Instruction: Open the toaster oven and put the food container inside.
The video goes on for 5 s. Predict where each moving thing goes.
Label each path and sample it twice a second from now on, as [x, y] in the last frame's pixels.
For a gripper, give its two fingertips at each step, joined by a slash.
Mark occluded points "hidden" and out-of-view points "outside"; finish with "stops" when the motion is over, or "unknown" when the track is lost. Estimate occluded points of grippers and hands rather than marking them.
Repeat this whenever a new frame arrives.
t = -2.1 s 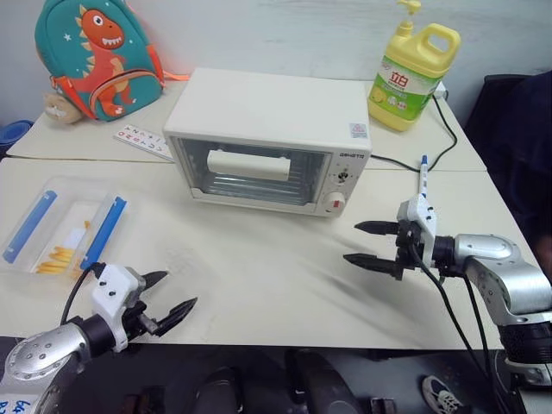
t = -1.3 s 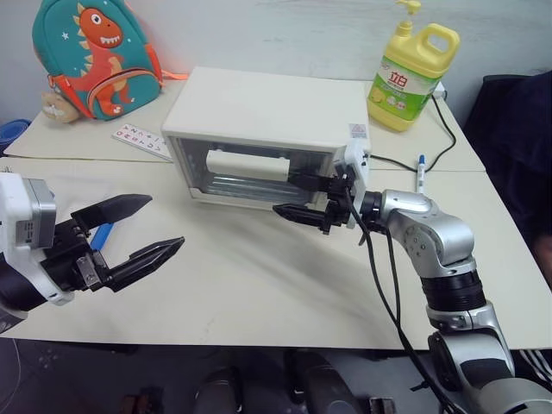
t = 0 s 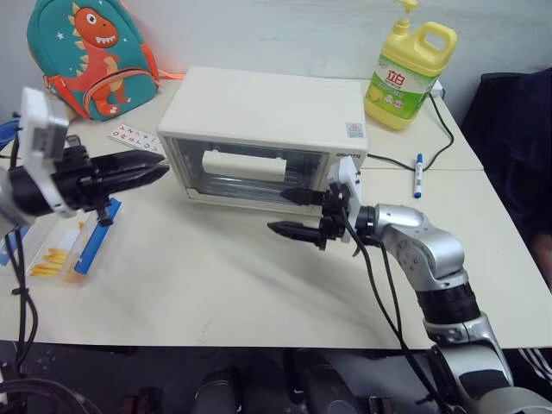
toaster oven glass door with white handle: [247, 174] [249, 184] [244, 195] [253, 213] [250, 243] [248, 246] [248, 246] [248, 246] [248, 246] [249, 247] [254, 249]
clear food container with blue clips and fries: [66, 228] [66, 228] [66, 228] [66, 228] [66, 228] [66, 228] [66, 228] [66, 228] [63, 226] [90, 222] [165, 222]
left gripper: [166, 157]/[170, 167] [147, 144]/[167, 172] [185, 157]/[187, 161] [196, 191]/[198, 194] [185, 245]/[188, 249] [96, 289]/[119, 287] [22, 279]/[46, 289] [21, 243]/[26, 269] [30, 246]/[34, 263] [62, 246]/[64, 255] [127, 221]/[128, 227]
right gripper: [279, 193]/[267, 224] [272, 196]/[263, 234] [271, 210]/[262, 251] [301, 240]/[298, 279] [335, 219]/[341, 265] [302, 198]/[318, 244] [285, 195]/[302, 239] [285, 193]/[299, 237] [290, 190]/[300, 234] [300, 194]/[305, 236] [324, 209]/[321, 249]

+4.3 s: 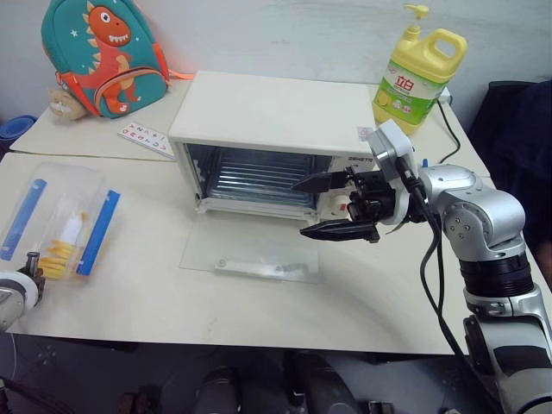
clear food container with blue clips and fries: [60, 223] [135, 222] [216, 227] [234, 232] [238, 233] [238, 233] [237, 231] [240, 214] [244, 203] [250, 183] [253, 171]
left gripper: [35, 256]/[38, 267] [101, 231]/[102, 238] [176, 215]/[175, 219] [200, 203]/[200, 208] [182, 171]/[185, 176] [155, 244]/[157, 247] [175, 257]/[176, 260] [202, 246]/[204, 249] [210, 240]/[211, 243] [221, 208]/[222, 211] [207, 199]/[209, 214]
right gripper: [291, 188]/[299, 231] [314, 203]/[315, 244] [337, 212]/[329, 252] [342, 211]/[330, 249] [340, 211]/[330, 246] [320, 271]/[318, 281] [288, 278]/[288, 281] [287, 252]/[287, 256] [267, 239]/[267, 242] [257, 213]/[257, 217] [273, 207]/[273, 210]

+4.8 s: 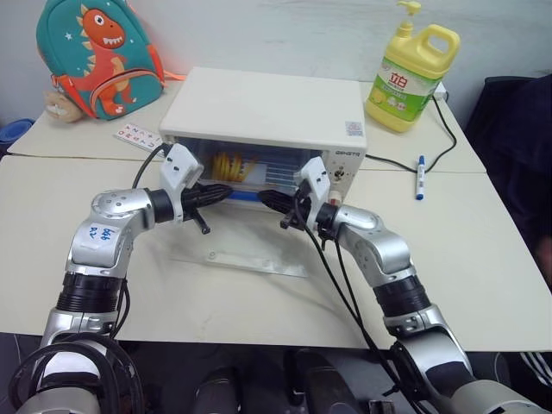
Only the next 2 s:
left gripper: [232, 188]/[233, 191] [171, 216]/[174, 247] [121, 209]/[129, 258] [106, 173]/[117, 224] [116, 173]/[125, 224]
right gripper: [257, 193]/[257, 197] [296, 228]/[296, 231] [311, 248]/[311, 251] [305, 254]/[305, 257] [311, 267]/[311, 270]

